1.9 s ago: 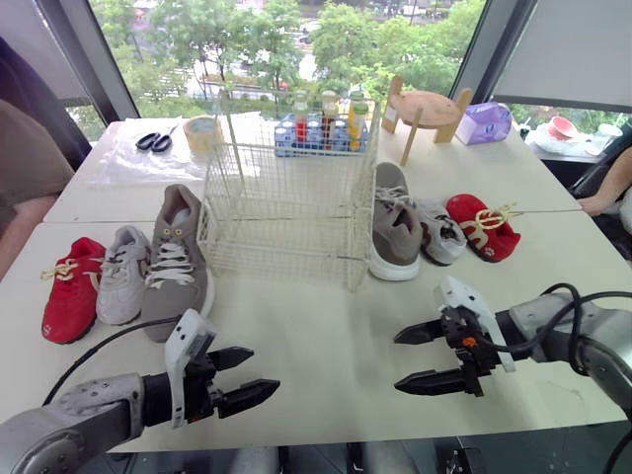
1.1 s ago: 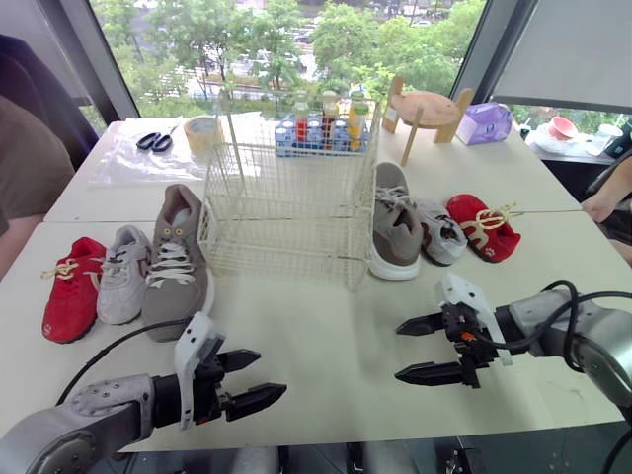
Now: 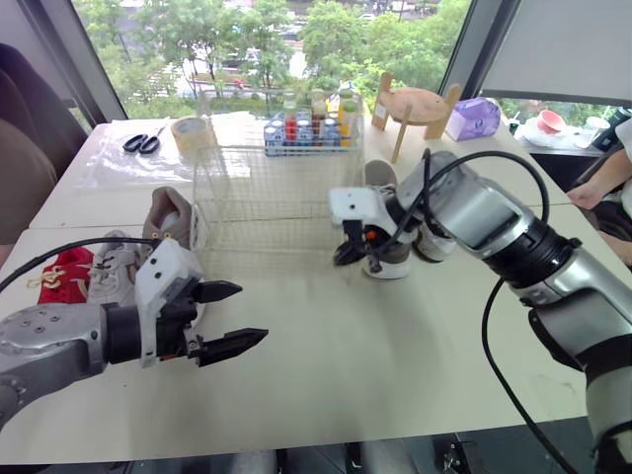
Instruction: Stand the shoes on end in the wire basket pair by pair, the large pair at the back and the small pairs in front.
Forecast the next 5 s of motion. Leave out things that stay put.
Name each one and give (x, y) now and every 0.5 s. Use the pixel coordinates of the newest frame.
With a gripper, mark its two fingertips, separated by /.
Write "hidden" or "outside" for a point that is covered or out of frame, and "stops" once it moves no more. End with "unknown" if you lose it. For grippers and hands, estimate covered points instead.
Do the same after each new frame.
cream wire basket: (278, 191) (267, 183) (271, 181) (274, 182) (272, 182) (274, 185) (270, 182) (268, 182) (270, 181) stops
large grey sneaker: (385, 219) (382, 219) (384, 219) (384, 220) (383, 219) (377, 218) (415, 105) (332, 47) (276, 92) (280, 67) (295, 49)
small white sneaker: (428, 228) (426, 228) (428, 228) (430, 230) (428, 229) (429, 230) (441, 222) (431, 225) stops
left gripper: (243, 288)/(269, 332) (247, 281)/(273, 325) (247, 282)/(272, 325) (271, 279)/(294, 313) (282, 288)/(305, 321) (280, 295)/(303, 330) (240, 182)/(256, 202) (150, 42)/(157, 65) (164, 50)/(176, 56) (172, 53)/(182, 56) (190, 60)/(199, 59)
right gripper: (338, 249)/(334, 262) (326, 232)/(323, 243) (325, 222)/(328, 259) (420, 161)/(382, 181) (406, 222)/(376, 240) (397, 230)/(391, 243) (464, 111)/(454, 124) (437, 10)/(427, 22) (394, 40)/(382, 73) (413, 1)/(393, 39) (380, 9)/(365, 18)

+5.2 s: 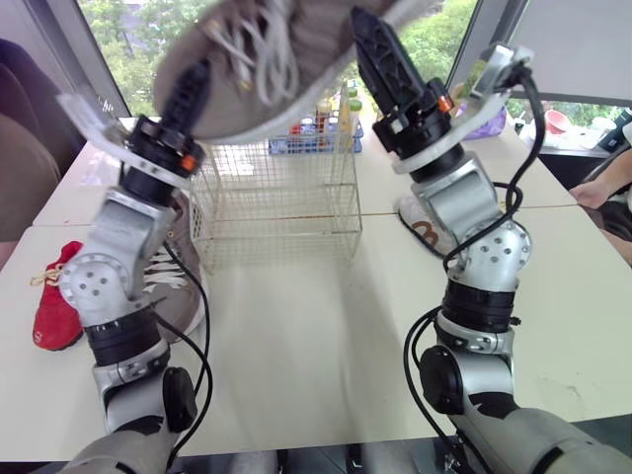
cream wire basket: (274, 180) (273, 180) (267, 180) stops
large grey sneaker: (301, 41) (324, 61) (346, 2) (314, 53) (296, 72) (262, 97) (263, 114) stops
large grey sneaker: (171, 268) (170, 268) (166, 271) (163, 272) stops
small white sneaker: (115, 279) (114, 280) (109, 283) (105, 284) stops
left gripper: (197, 63)/(206, 60) (221, 87)/(229, 84) (199, 198)/(234, 203) (185, 237)/(224, 248) (192, 245)/(231, 256) (196, 239)/(234, 249) (143, 219)/(188, 227) (94, 187)/(126, 192) (128, 184)/(154, 186) (134, 176)/(170, 178) (159, 183)/(194, 187)
right gripper: (367, 12)/(354, 9) (360, 28)/(349, 27) (395, 0)/(385, 0) (315, 31)/(309, 39) (310, 62)/(298, 76) (334, 64)/(306, 99) (340, 86)/(325, 127) (335, 138)/(336, 191) (294, 111)/(272, 156) (260, 91)/(243, 113) (248, 93)/(245, 105)

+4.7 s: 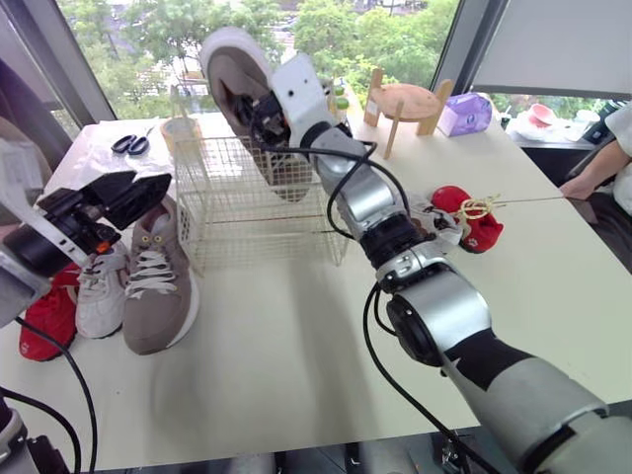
cream wire basket: (261, 182) (264, 178) (273, 174) (280, 171) (284, 170) (286, 170) (280, 172) (298, 202) (295, 201) (302, 202) (315, 205)
large grey sneaker: (259, 114) (261, 109) (270, 104) (275, 103) (278, 103) (272, 107) (259, 110) (279, 131) (276, 130) (283, 130) (315, 127)
left gripper: (136, 173)/(171, 175) (174, 189)/(209, 196) (208, 207)/(244, 218) (224, 196)/(259, 216) (245, 192)/(275, 226) (253, 204)/(264, 247) (271, 229)/(275, 238) (286, 268)/(290, 277) (289, 267)/(294, 277) (296, 270)/(301, 281) (305, 275)/(310, 286)
right gripper: (247, 99)/(243, 111) (249, 88)/(246, 101) (264, 83)/(259, 97) (268, 79)/(264, 94) (290, 96)/(268, 132) (363, 99)/(319, 131) (379, 84)/(328, 124) (288, 87)/(253, 118) (283, 99)/(266, 118) (292, 109)/(283, 122) (323, 118)/(312, 130)

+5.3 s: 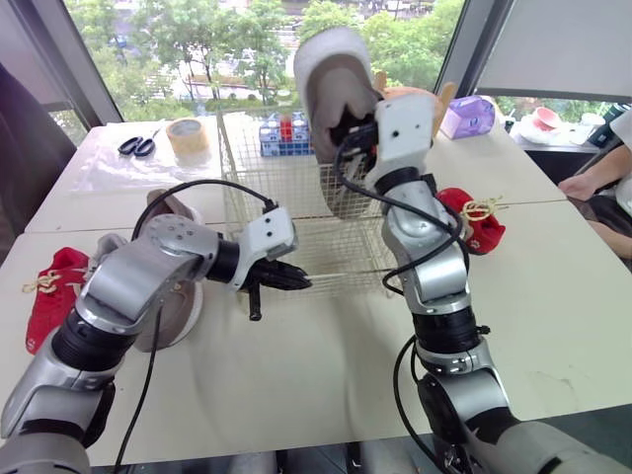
large grey sneaker: (343, 120) (344, 136) (344, 141) (349, 141) (349, 139) (353, 139) (358, 139) (360, 139) (356, 140) (348, 142) (351, 143)
large grey sneaker: (167, 270) (167, 270) (170, 269) (175, 266) (172, 267) (172, 254) (208, 148) (259, 27) (272, 61) (261, 97) (263, 125)
small white sneaker: (428, 225) (429, 226) (434, 228) (440, 230) (440, 229) (444, 230) (447, 231) (447, 231) (444, 230) (437, 228) (437, 229)
small white sneaker: (108, 282) (108, 283) (112, 281) (118, 277) (116, 278) (119, 276) hidden hidden hidden (112, 282) (117, 282)
left gripper: (307, 274)/(312, 284) (302, 259)/(310, 287) (234, 229)/(244, 257) (126, 196)/(134, 202) (161, 204)/(169, 210) (165, 200)/(173, 206) (181, 110)/(191, 113) (216, 2)/(228, 4) (234, 24)/(245, 34) (228, 87)/(240, 98) (215, 130)/(240, 137)
right gripper: (345, 122)/(334, 134) (385, 128)/(359, 154) (377, 174)/(364, 224) (336, 241)/(362, 314) (331, 228)/(345, 297) (336, 219)/(339, 284) (342, 204)/(340, 263) (349, 185)/(342, 239) (358, 182)/(346, 234) (359, 181)/(346, 231) (387, 164)/(369, 202)

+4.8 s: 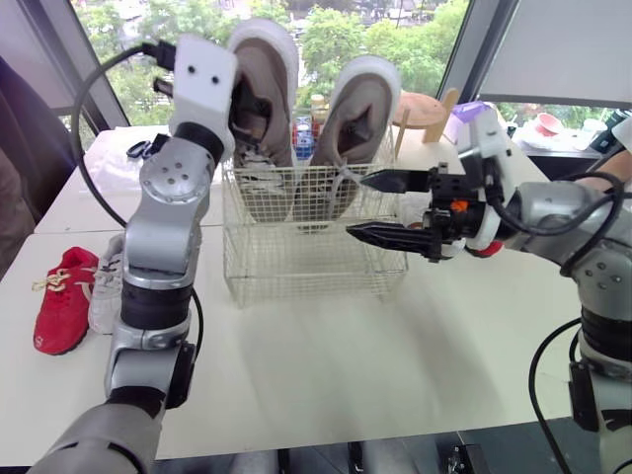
large grey sneaker: (261, 120) (267, 132) (263, 134) (264, 134) (264, 133) (264, 132) (263, 131) (262, 130) (260, 129) stops
small white sneaker: (434, 228) (441, 231) (436, 228) (443, 217) (469, 156) (474, 100) (387, 65) (301, 30) (235, 4) (247, 14) (260, 24)
left gripper: (229, 111)/(243, 118) (195, 160)/(236, 165) (268, 263)/(295, 282) (280, 258)/(308, 278) (252, 210)/(277, 221) (224, 159)/(247, 163) (199, 102)/(221, 105) (173, 46)/(194, 47) (159, 2)/(178, 1) (186, 12)/(202, 9) (214, 23)/(226, 16)
right gripper: (359, 180)/(346, 229) (430, 141)/(405, 162) (473, 226)/(438, 237) (474, 226)/(443, 238) (489, 162)/(466, 176) (495, 103)/(478, 118) (468, 66)/(450, 76) (441, 29)/(422, 34) (414, 0)/(394, 0) (383, 0)/(366, 0) (353, 0)/(337, 0)

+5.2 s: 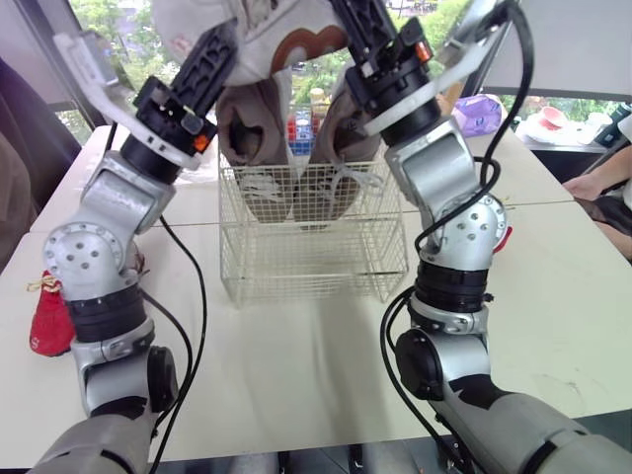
cream wire basket: (311, 204) (313, 205) (316, 205) (316, 205) (316, 205) (317, 205) (320, 204) (323, 203) stops
large grey sneaker: (349, 139) (351, 139) (355, 139) (355, 139) (355, 139) (356, 139) (359, 139) (363, 139) stops
large grey sneaker: (256, 129) (258, 129) (261, 129) (260, 129) (260, 129) (260, 129) (265, 128) (271, 127) stops
small white sneaker: (265, 28) (405, 71) (378, 180) (372, 199) (371, 202) (372, 202) (375, 202) (378, 202) stops
small white sneaker: (115, 283) (116, 283) (117, 282) (117, 282) (117, 282) (117, 282) (123, 277) (142, 264) (136, 218) (175, 141) (245, 126)
left gripper: (225, 27)/(236, 19) (255, 216)/(291, 225) (248, 258)/(280, 276) (192, 248)/(226, 262) (127, 230)/(138, 232) (119, 235)/(125, 244) (117, 240)/(122, 249) (132, 229)/(134, 246) (114, 175)/(112, 194) (133, 79)/(135, 100) (202, 54)/(219, 74)
right gripper: (341, 0)/(326, 0) (464, 5)/(455, 20) (399, 128)/(393, 168) (403, 104)/(401, 162) (369, 205)/(393, 271) (345, 244)/(365, 313) (341, 239)/(356, 304) (340, 228)/(350, 291) (352, 211)/(356, 268) (371, 183)/(370, 232) (372, 175)/(371, 221)

